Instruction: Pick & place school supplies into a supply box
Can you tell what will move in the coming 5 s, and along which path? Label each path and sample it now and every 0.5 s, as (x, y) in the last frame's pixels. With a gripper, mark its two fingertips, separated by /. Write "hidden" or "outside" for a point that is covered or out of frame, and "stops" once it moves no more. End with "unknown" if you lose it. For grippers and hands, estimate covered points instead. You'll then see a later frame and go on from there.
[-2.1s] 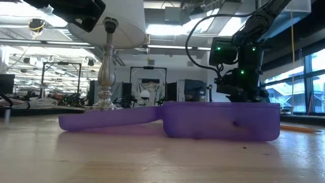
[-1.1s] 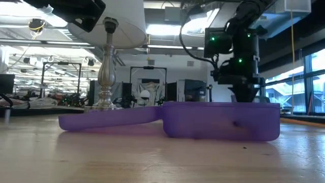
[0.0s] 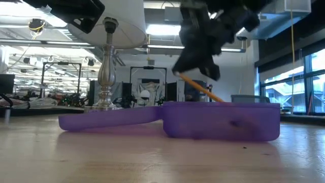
purple plastic supply box with hinged lid: (178, 121) (185, 121) stops
orange pencil: (215, 98) (227, 112) hidden hidden hidden hidden hidden hidden hidden hidden hidden
robot's left gripper: (95, 13)/(85, 4) (95, 12)/(85, 4) (95, 12)/(85, 4) (95, 13)/(85, 5) (94, 15)/(84, 7) (94, 15)/(84, 7) outside outside outside outside outside
robot's right gripper: (173, 71)/(173, 71) (186, 95)/(186, 95) (179, 104)/(179, 104) (174, 82)/(177, 90) (193, 89)/(197, 90) (198, 113)/(202, 114) (200, 123)/(204, 123) (200, 122)/(201, 122) (196, 101)/(197, 101) (193, 86)/(195, 87) (199, 104)/(201, 105)

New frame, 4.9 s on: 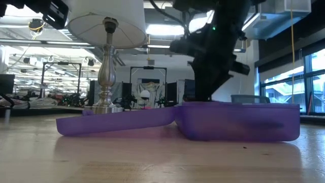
grey marker with black cap: hidden hidden hidden hidden hidden hidden hidden (181, 101) (193, 84) hidden hidden
robot's left gripper: outside outside outside outside outside (84, 12)/(79, 7) (91, 14)/(88, 10) (89, 12)/(84, 7) (88, 12)/(84, 6) (86, 10)/(81, 4) (87, 14)/(83, 9)
robot's right gripper: (198, 100)/(200, 101) (206, 115)/(208, 116) (198, 102)/(208, 103) (197, 91)/(200, 90) (192, 111)/(194, 111) (197, 123)/(199, 122) (193, 119)/(193, 119) (190, 102)/(191, 102) (203, 84)/(205, 85) (225, 104)/(228, 104) (227, 108)/(230, 108)

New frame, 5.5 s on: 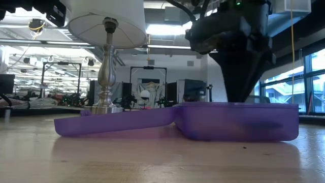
blue-handled scissors: hidden hidden hidden hidden hidden hidden hidden hidden hidden (229, 84) (218, 74)
robot's left gripper: outside outside outside (85, 17)/(83, 14) (85, 19)/(84, 16) stops
robot's right gripper: (232, 107)/(236, 107) (217, 59)/(220, 58) (213, 45)/(216, 44) (220, 72)/(223, 72) (233, 95)/(239, 96) (234, 103)/(244, 103) (237, 118)/(247, 117) (237, 122)/(242, 121) (236, 119)/(241, 119) (209, 84)/(214, 87) (188, 66)/(193, 72)

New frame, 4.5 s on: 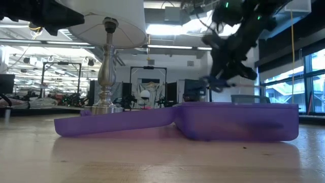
purple plastic supply box with hinged lid: (186, 121) (186, 121) (186, 121) (191, 122) (197, 123) (201, 123) stops
blue-handled scissors: (229, 84) (218, 74) (222, 80) hidden hidden hidden hidden hidden hidden hidden hidden
robot's left gripper: (84, 20)/(84, 18) (84, 20)/(84, 18) (84, 20)/(83, 18) (85, 19)/(84, 16) (84, 19)/(84, 16) (84, 19)/(84, 16) (85, 20)/(84, 17) (92, 39)/(91, 35) (102, 68)/(102, 64) (107, 55)/(108, 50) (137, 48)/(141, 42)
robot's right gripper: (209, 84)/(214, 87) (188, 66)/(193, 72) (185, 73)/(190, 78) (197, 106)/(204, 108) (201, 115)/(210, 116) (213, 63)/(220, 70) (228, 34)/(227, 45) (244, 43)/(239, 51) (297, 78)/(284, 88) (297, 81)/(282, 90) (297, 82)/(282, 90)

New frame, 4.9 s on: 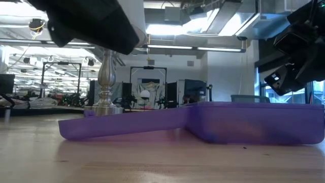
robot's left gripper: (130, 50)/(133, 44) (154, 40)/(159, 32) (169, 27)/outside (184, 31)/outside (192, 72)/(216, 51) (149, 61)/(166, 42) (108, 39)/outside (93, 142)/(98, 133) (95, 150)/(115, 145) (111, 145)/(140, 147) (111, 140)/(139, 147)
robot's right gripper: (296, 82)/(282, 90) (298, 84)/(282, 91) (301, 89)/(285, 95) (295, 91)/(280, 96) (291, 91)/(278, 96) (290, 90)/(278, 97) (288, 90)/(277, 97) (288, 90)/(277, 97) (264, 93)/(258, 96) (251, 90)/(248, 92) (244, 107)/(241, 107)

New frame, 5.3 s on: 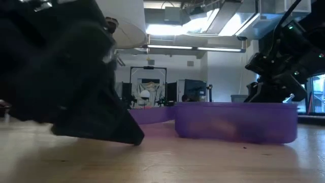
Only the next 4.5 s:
purple plastic supply box with hinged lid: (196, 121) (202, 111) (211, 115) (220, 118) (229, 122) (231, 122) (233, 122) (236, 122) stops
robot's left gripper: (108, 134)/(133, 144) (123, 124)/(149, 136) (112, 129)/(137, 144) (91, 123)/(111, 141) (95, 116)/(115, 132) (104, 111)/(124, 127) (113, 106)/(131, 124) (101, 100)/(118, 119) (105, 95)/(121, 110) (103, 51)/(116, 27)
robot's right gripper: (240, 112)/(237, 112) (256, 117)/(248, 119) (292, 118)/(276, 122) (323, 107)/(300, 114) (312, 118)/(292, 121) (278, 116)/(266, 118) (281, 118)/(267, 120) (282, 123)/(268, 124) stops

